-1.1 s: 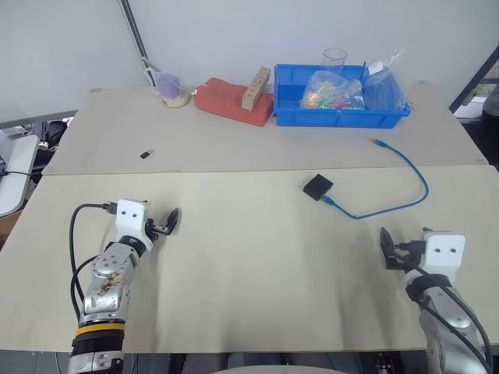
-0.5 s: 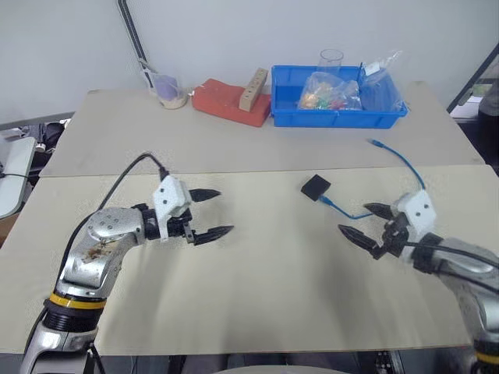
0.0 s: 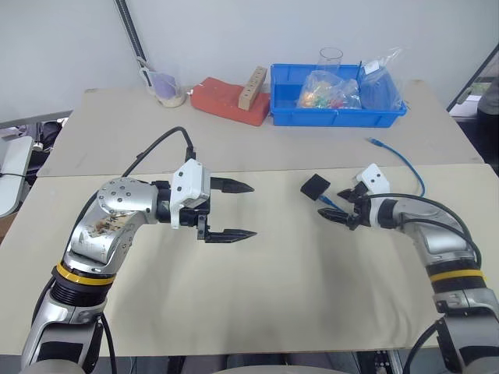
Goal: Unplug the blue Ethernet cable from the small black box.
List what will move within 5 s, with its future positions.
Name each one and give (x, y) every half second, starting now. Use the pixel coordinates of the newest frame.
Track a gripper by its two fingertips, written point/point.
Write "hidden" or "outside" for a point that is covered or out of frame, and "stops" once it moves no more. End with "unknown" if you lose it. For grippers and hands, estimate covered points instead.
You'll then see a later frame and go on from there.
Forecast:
small black box: (316, 187) (311, 186) (294, 173) (267, 178) (264, 182) (264, 192) (264, 196) (265, 197) (266, 202) (252, 199) (231, 180)
blue Ethernet cable: (388, 188) (383, 186) (375, 176) (354, 174) (351, 176) (350, 185) (349, 191) (349, 193) (357, 197) (372, 204) (373, 207)
left gripper: (257, 233)/(254, 190) (256, 242)/(253, 199) (260, 194)/(248, 175) (275, 191)/(267, 174) (271, 191)/(268, 184) (269, 201)/(267, 193) (269, 206)/(267, 197) (270, 207)/(267, 198) (270, 211)/(268, 202) (257, 208)/(255, 199) (238, 187)/(233, 179)
right gripper: (317, 210)/(337, 194) (316, 201)/(320, 197) (308, 183)/(310, 178) (285, 185)/(285, 178) (285, 195)/(287, 175) (284, 206)/(287, 182) (281, 208)/(283, 194) (279, 208)/(280, 203) (287, 216)/(288, 211) (303, 226)/(306, 218) (291, 208)/(306, 177)

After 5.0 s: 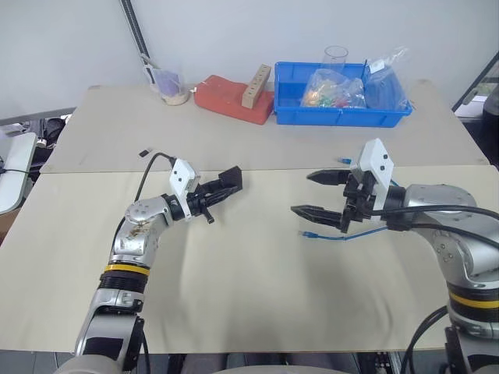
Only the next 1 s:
left gripper: (238, 187)/(233, 179) (235, 183)/(229, 176) (218, 209)/(197, 192)
right gripper: (291, 208)/(306, 177) (285, 192)/(310, 165) (301, 201)/(325, 177)

